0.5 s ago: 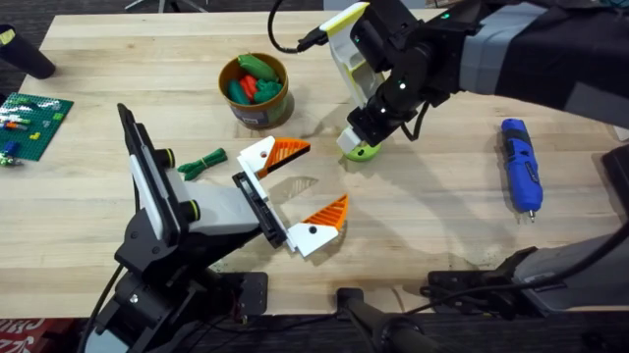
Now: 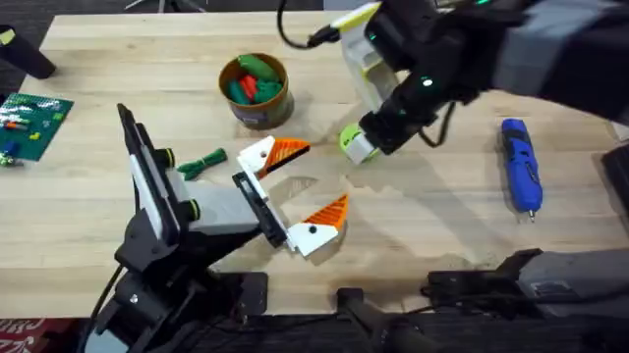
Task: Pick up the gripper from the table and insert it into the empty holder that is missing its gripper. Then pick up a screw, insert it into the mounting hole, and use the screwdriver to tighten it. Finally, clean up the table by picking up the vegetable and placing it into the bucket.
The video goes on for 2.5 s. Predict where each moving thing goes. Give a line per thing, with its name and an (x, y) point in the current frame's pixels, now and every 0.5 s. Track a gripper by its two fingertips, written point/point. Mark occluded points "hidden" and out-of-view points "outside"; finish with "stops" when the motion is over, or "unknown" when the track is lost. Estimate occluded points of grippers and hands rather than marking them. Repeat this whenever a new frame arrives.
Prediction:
right gripper: (356, 162)/(351, 151) (354, 166)/(349, 154) stops

